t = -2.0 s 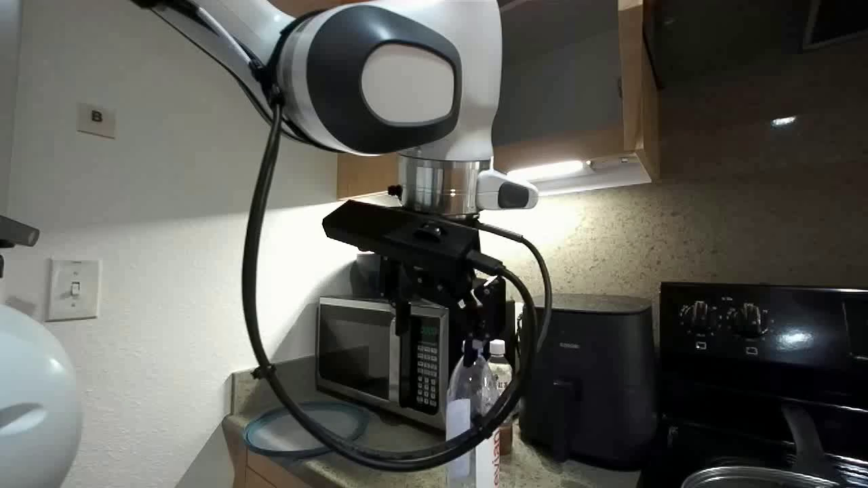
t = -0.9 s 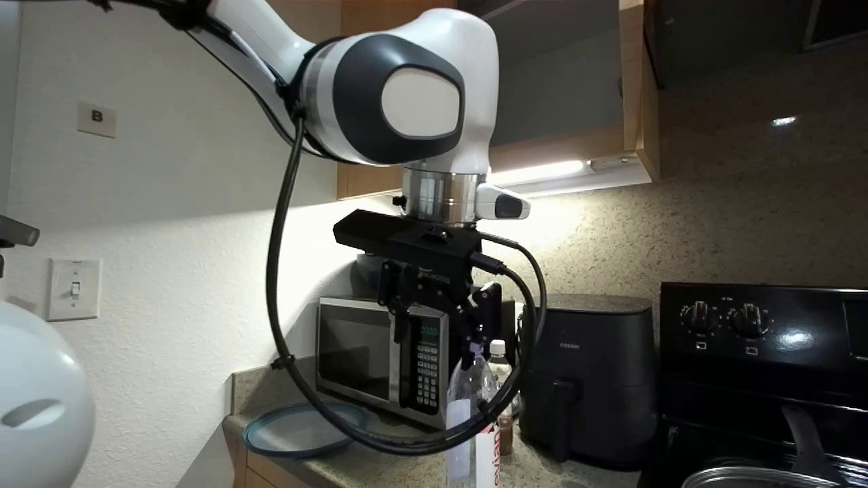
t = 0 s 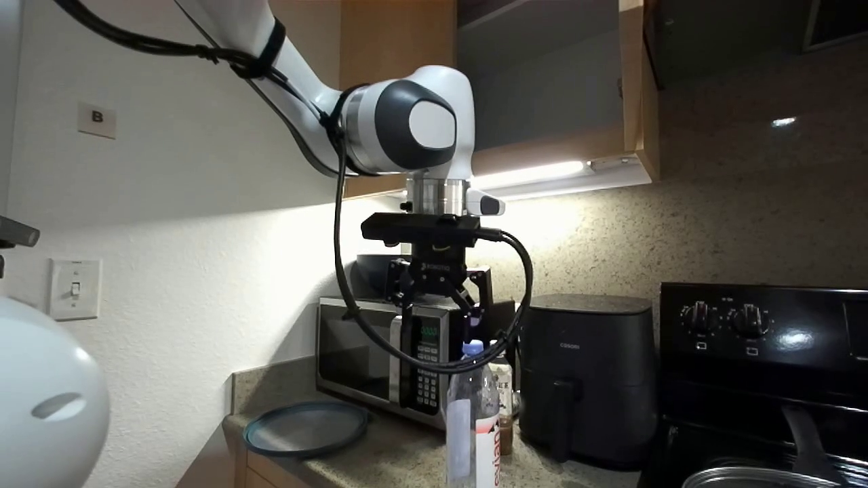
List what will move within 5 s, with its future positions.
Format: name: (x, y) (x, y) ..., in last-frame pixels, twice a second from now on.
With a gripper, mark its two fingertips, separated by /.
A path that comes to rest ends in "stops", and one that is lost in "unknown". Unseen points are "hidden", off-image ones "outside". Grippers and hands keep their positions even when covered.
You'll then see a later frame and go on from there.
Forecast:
clear Evian water bottle: (473, 427) (473, 427) (473, 427) (472, 427) (467, 426) (461, 425) (464, 394) (479, 317) (493, 241) (504, 202) (511, 159)
gripper: (467, 341)/(410, 332) (472, 344)/(416, 335) (489, 341)/(433, 334) (498, 347)/(442, 342) (494, 354)/(443, 349) (478, 359)/(453, 356) (477, 356)/(456, 353) (487, 281)/(467, 281) (487, 195)/(468, 199) (494, 144)/(475, 152) (493, 114)/(475, 122)

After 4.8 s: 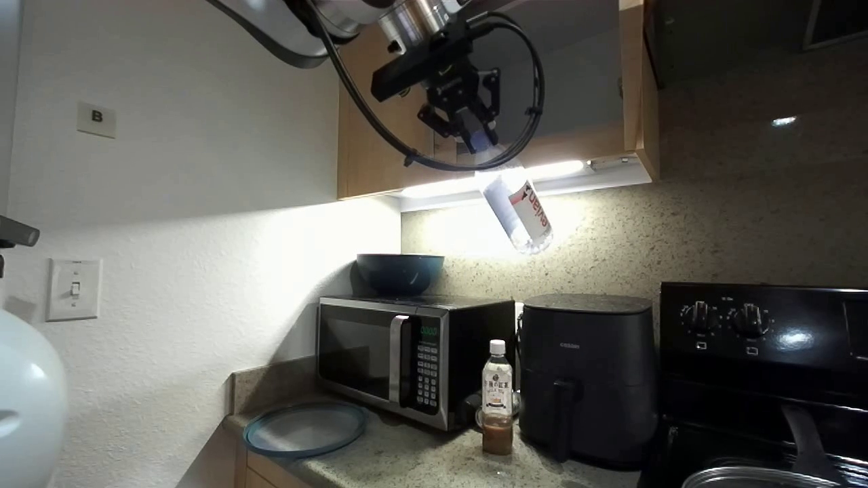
clear Evian water bottle: (509, 194) (515, 107) (528, 59) (538, 62) (547, 82) (558, 100) (564, 114) (568, 126) stops
gripper: (494, 143)/(476, 150) (487, 52)/(470, 65) outside/(476, 14) (514, 46)/(497, 58) (528, 88)/(512, 98) (546, 82)/(531, 91) (563, 93)/(549, 101) (560, 129)/(544, 133) (570, 125)/(537, 135) (562, 110)/(522, 127) (542, 73)/(500, 96)

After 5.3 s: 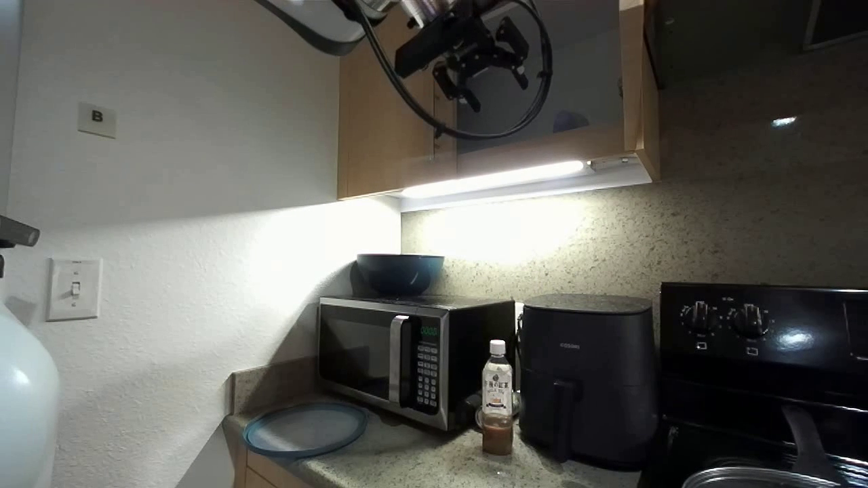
gripper: (524, 86)/(481, 108) (502, 165)/(458, 180) (506, 233)/(460, 242) (507, 257)/(462, 264) (505, 264)/(461, 270) (501, 299)/(459, 301) (507, 315)/(465, 317) (507, 322)/(465, 324) (510, 327)/(470, 330) (512, 332)/(472, 334) (517, 343)/(478, 345)

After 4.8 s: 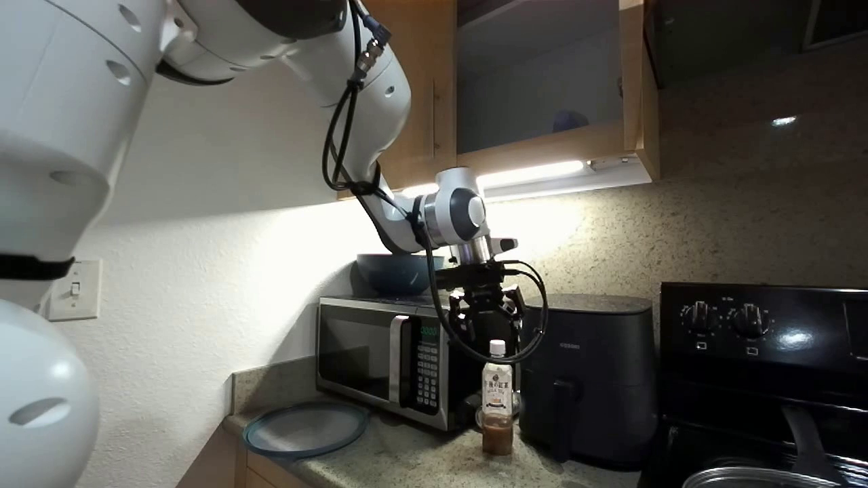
tea bottle with white cap: (498, 400) (498, 400) (499, 400) (500, 400) (501, 400) (501, 399) (499, 399) (500, 392) (506, 356) (515, 302) (521, 280)
gripper: (515, 337)/(475, 339) (520, 349)/(482, 351) (516, 356)/(497, 357) (523, 354)/(492, 355) (526, 353)/(486, 355) (516, 365)/(483, 365) (509, 367)/(490, 367) (507, 366)/(491, 366) (512, 325)/(496, 327) (516, 264)/(502, 269) (519, 236)/(506, 241)

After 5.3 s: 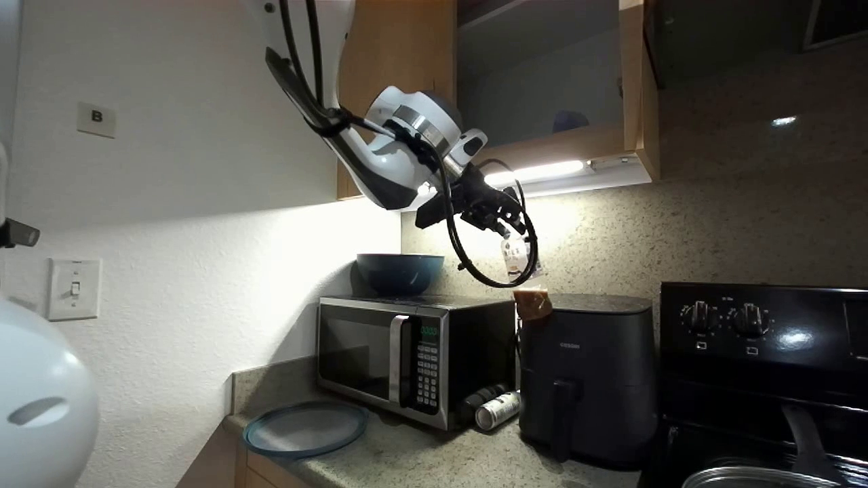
tea bottle with white cap: (523, 270) (517, 254) (487, 287) (483, 270) (491, 229) (486, 215) (472, 169) (458, 124) (459, 305) (461, 436) (461, 436)
gripper: (523, 231)/(510, 235) (517, 211)/(504, 216) (491, 246)/(478, 249) (486, 237)/(472, 240) (489, 182)/(476, 187) (491, 175)/(478, 181) (471, 62)/(459, 73) outside/(447, 6) (489, 27)/(476, 38) (497, 32)/(477, 49) (498, 96)/(469, 114)

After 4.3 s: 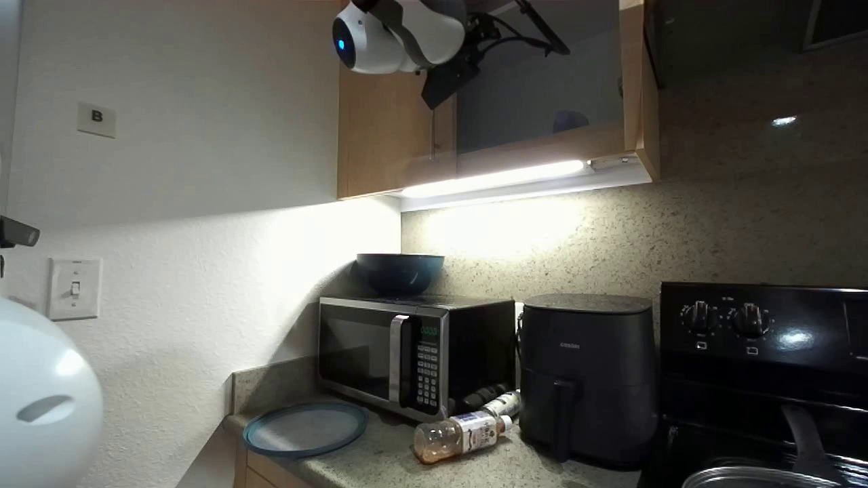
gripper: (497, 33)/(478, 49) (499, 67)/(470, 87) (494, 135)/(466, 154) (490, 141)/(462, 161) (461, 225)/(430, 233) (457, 258)/(427, 263) (454, 284)/(424, 284) (440, 331)/(411, 325) (428, 360)/(399, 349) (428, 367)/(399, 356) (423, 400)/(395, 385)

